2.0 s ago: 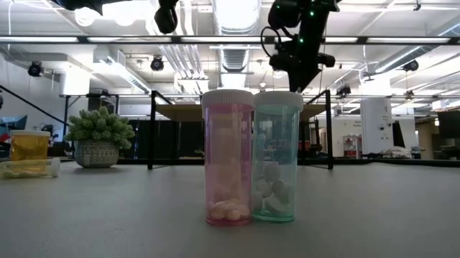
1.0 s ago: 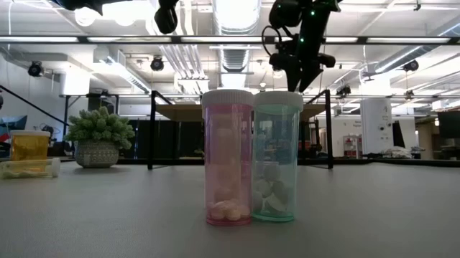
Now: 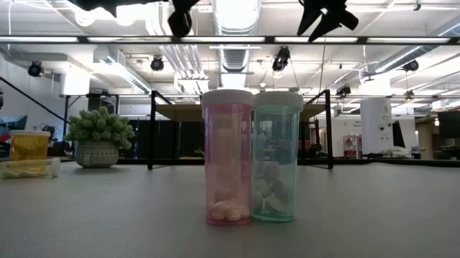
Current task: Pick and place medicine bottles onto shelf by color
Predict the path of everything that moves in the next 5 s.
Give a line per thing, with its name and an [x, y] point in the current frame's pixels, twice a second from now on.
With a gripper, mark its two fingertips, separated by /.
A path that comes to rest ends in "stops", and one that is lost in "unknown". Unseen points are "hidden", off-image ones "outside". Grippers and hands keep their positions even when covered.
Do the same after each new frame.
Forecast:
robot's left gripper: outside [231, 1]/outside [233, 14]/outside [265, 11]/outside outside outside outside [251, 5]/outside [238, 66]/[251, 35] [221, 84]/[237, 57] [211, 113]/[229, 97]
robot's right gripper: [298, 36]/[307, 42] [297, 35]/[304, 40] [310, 44]/[317, 48] stops

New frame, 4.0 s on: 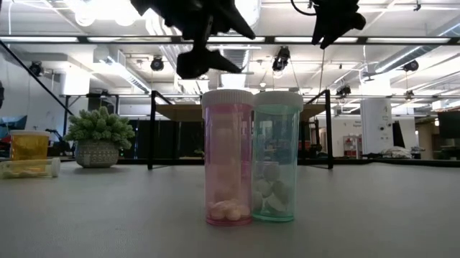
orange pill bottle: [225, 153] [225, 153] [225, 153] [225, 153] [225, 153] [225, 153] [225, 153] [227, 147] [225, 94] [207, 79] [191, 90]
robot's left gripper: [238, 69]/[251, 38] [217, 86]/[233, 61] [211, 114]/[230, 98] [212, 123]/[231, 109] [212, 133]/[231, 121] [208, 144]/[228, 133] [210, 146]/[226, 138] [213, 138]/[226, 130] [219, 88]/[231, 78] [203, 72]/[211, 66] [186, 87]/[192, 84]

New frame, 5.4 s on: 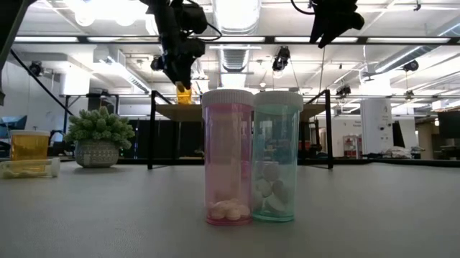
robot's left gripper: [179, 91]/[185, 89] [180, 97]/[185, 95] [183, 98]/[188, 96] [181, 99]/[187, 97] [180, 99]/[188, 97] [182, 95]/[190, 93] [185, 77]/[193, 74] [180, 54]/[187, 50] [153, 73]/[168, 65] [129, 97]/[148, 91] [84, 118]/[91, 114]

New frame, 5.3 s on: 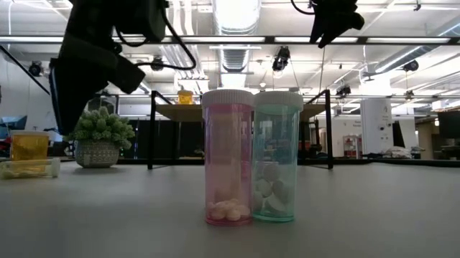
pale yellow pill bottle: [30, 168] [30, 168] [30, 168] [30, 168] [30, 168] [30, 168] [31, 168] [65, 144] [136, 96] [204, 52] [249, 23]
robot's left gripper: [61, 129]/[66, 126] [45, 139]/[44, 137] [27, 145]/[30, 148] [15, 149]/[17, 155] [15, 158]/[14, 164] [9, 167]/[6, 173] [7, 169]/[6, 172] [36, 153]/[38, 153] [155, 84]/[159, 76] [219, 55]/[222, 48] [246, 39]/[250, 33]
robot's right gripper: [311, 45]/[318, 48] [311, 45]/[318, 48] [311, 45]/[318, 48] [311, 45]/[318, 48] [311, 45]/[318, 48] [311, 45]/[318, 48] [311, 45]/[318, 48] [311, 45]/[318, 48] [311, 45]/[318, 48] [305, 41]/[311, 45] [280, 22]/[288, 30]

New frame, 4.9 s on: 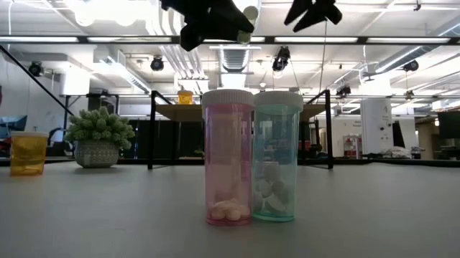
pale yellow pill bottle: [247, 25] [252, 22] [247, 33] [247, 30] [247, 29] [248, 29] [249, 29] [265, 36] [296, 54] [309, 76] [305, 85]
robot's left gripper: [246, 37]/[249, 31] [252, 32]/[254, 26] [244, 46]/[246, 41] [245, 42]/[247, 36] [245, 42]/[247, 35] [246, 41]/[247, 34] [247, 40]/[249, 33] [246, 46]/[250, 28] [245, 48]/[250, 29] stops
robot's right gripper: [285, 26]/[292, 32] [269, 13]/[275, 27] outside/[261, 17] outside/[251, 8] [249, 12]/[251, 26] [247, 17]/[249, 31] [248, 20]/[249, 28] [263, 28]/[264, 35] [295, 50]/[296, 53] [306, 77]/[308, 78] [302, 89]/[304, 90]

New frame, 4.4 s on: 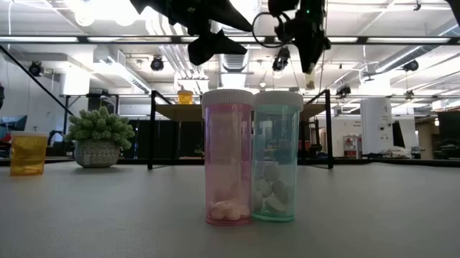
pale yellow pill bottle: [310, 74] [306, 83] [301, 92] [300, 95] stops
robot's left gripper: [243, 50]/[249, 31] [243, 51]/[249, 31] [243, 52]/[248, 32] [242, 53]/[247, 34] [242, 53]/[248, 34] [242, 54]/[249, 34] [203, 71]/[217, 46] [15, 54]/[46, 27] outside outside outside
robot's right gripper: [305, 73]/[308, 74] [302, 88]/[305, 88] [297, 89]/[300, 90] [297, 89]/[300, 90] [297, 82]/[303, 84] [306, 47]/[312, 52] [312, 14]/[316, 23] outside/[316, 8] outside/[316, 8] outside/[316, 8] outside/[312, 6]

